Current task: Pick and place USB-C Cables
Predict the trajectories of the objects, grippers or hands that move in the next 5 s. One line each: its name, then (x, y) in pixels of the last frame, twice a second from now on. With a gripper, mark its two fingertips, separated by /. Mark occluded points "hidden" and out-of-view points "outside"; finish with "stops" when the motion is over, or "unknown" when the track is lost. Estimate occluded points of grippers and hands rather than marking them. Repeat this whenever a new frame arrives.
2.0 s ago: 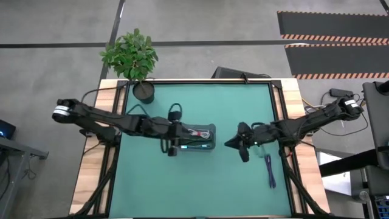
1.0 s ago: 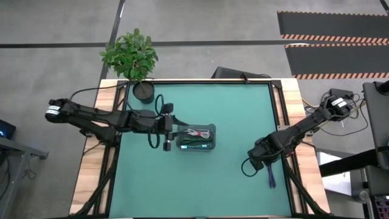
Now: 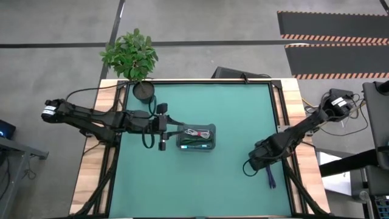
purple coiled USB-C cable: (269, 171) (263, 170) (247, 161) (224, 141) (211, 131) (203, 128) (196, 129) (195, 131) (195, 133) (195, 136) hidden
robot's left gripper: (183, 125)/(183, 131) (183, 124)/(183, 130) (182, 123)/(183, 129) (182, 122)/(182, 128) (179, 120)/(180, 126) (178, 119)/(178, 125) (176, 119)/(176, 125) (175, 118)/(176, 124) (170, 115)/(170, 121) stops
robot's right gripper: (259, 172)/(266, 169) (260, 169)/(262, 168) (243, 159)/(243, 159) (220, 137)/(220, 137) (210, 126)/(210, 126) (198, 122)/(198, 122) (195, 125)/(195, 125) (194, 129)/(194, 129) (193, 126)/(193, 125) (191, 129)/(191, 129) (188, 132)/(188, 132)

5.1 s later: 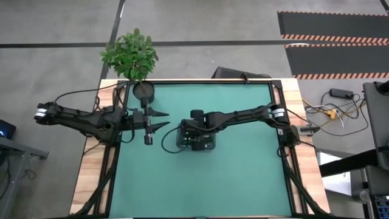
robot's left gripper: (169, 115)/(170, 121) (169, 115)/(170, 121) (169, 116)/(170, 122) (169, 117)/(169, 123) (163, 128)/(162, 134) (153, 135)/(151, 140) (150, 135)/(149, 141) (153, 137)/(152, 142) stops
robot's right gripper: (189, 132)/(188, 131) (187, 132)/(187, 129) (186, 133)/(186, 130) (182, 140)/(182, 138) (208, 132)/(208, 130) (237, 121)/(237, 119) (254, 116)/(255, 114) (250, 120)/(251, 118) stops

